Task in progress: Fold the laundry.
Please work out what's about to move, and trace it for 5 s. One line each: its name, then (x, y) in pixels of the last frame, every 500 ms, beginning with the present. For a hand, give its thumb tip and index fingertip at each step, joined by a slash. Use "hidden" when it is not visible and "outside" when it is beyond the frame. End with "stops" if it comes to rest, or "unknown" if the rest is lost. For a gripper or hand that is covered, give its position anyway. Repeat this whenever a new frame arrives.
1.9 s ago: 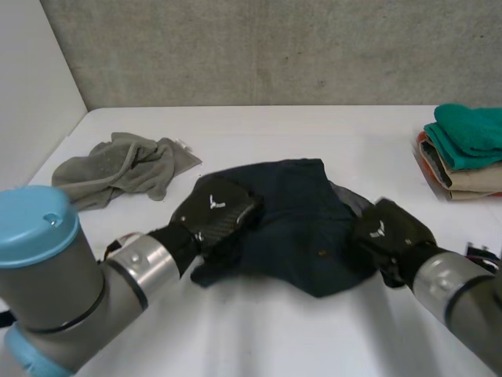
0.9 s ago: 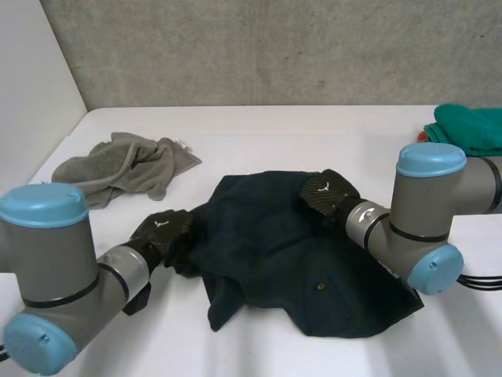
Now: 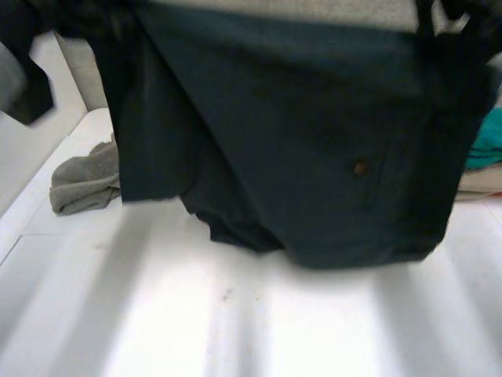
dark navy shorts: (290, 134) (284, 88) (202, 153) (229, 178) (239, 188) (237, 185) (247, 140) (267, 70) (275, 134) (286, 240) (284, 269)
left robot hand: (129, 27)/(137, 8) outside (196, 126)/(209, 106) (221, 145)/(239, 120) (229, 146)/(249, 119) (216, 139)/(234, 112) (193, 103)/(208, 80) (168, 46)/(179, 31) (196, 130)/(206, 110) (188, 314)/(202, 291) (196, 238)/(234, 192)
right robot hand: (439, 55)/(426, 35) outside (340, 148)/(325, 96) (307, 191)/(294, 144) (310, 227)/(305, 174) (331, 204)/(325, 164) (346, 137)/(336, 112) (360, 66)/(352, 45) (343, 122)/(331, 101) (362, 267)/(349, 245) (369, 306)/(353, 283)

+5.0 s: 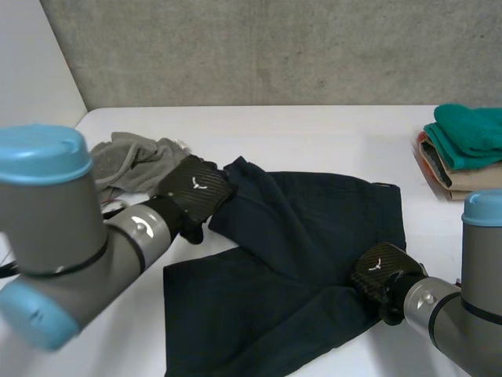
dark navy shorts: (284, 269) (285, 269) (286, 270) (287, 271) (298, 279) (299, 280) (300, 271) (291, 231) (295, 213) (294, 205) (303, 213)
left robot hand: (196, 238)/(234, 192) (192, 235)/(225, 190) (188, 231)/(216, 187) (184, 228)/(208, 185) (191, 332)/(211, 285) (220, 371)/(235, 340) (235, 324)/(247, 298) (220, 167)/(231, 141) (224, 139)/(243, 82) (226, 177)/(250, 105) (215, 201)/(239, 122)
right robot hand: (369, 306)/(353, 283) (376, 306)/(352, 266) (383, 306)/(350, 249) (391, 306)/(349, 232) (387, 306)/(362, 268) (413, 315)/(394, 287) (409, 284)/(395, 260) (383, 203)/(371, 174) (384, 165)/(373, 109) (381, 204)/(372, 161) (334, 221)/(325, 193)

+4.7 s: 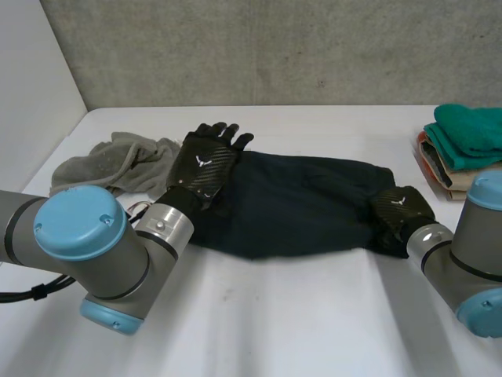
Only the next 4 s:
dark navy shorts: (292, 204) (310, 218) (276, 229) (276, 229) (277, 230) (272, 226) (265, 194) (342, 156) (473, 126)
left robot hand: (226, 210)/(251, 137) (208, 195)/(231, 112) (213, 158)/(229, 73) (261, 247)/(265, 188) (252, 202)/(277, 127) (266, 187)/(312, 111) (274, 181)/(327, 108) (273, 170)/(326, 89) (277, 159)/(329, 66)
right robot hand: (378, 240)/(371, 212) (304, 208)/(294, 181) (298, 200)/(273, 117) (306, 232)/(282, 173) (318, 237)/(298, 183) (310, 249)/(293, 209) (290, 203)/(278, 175) outside outside

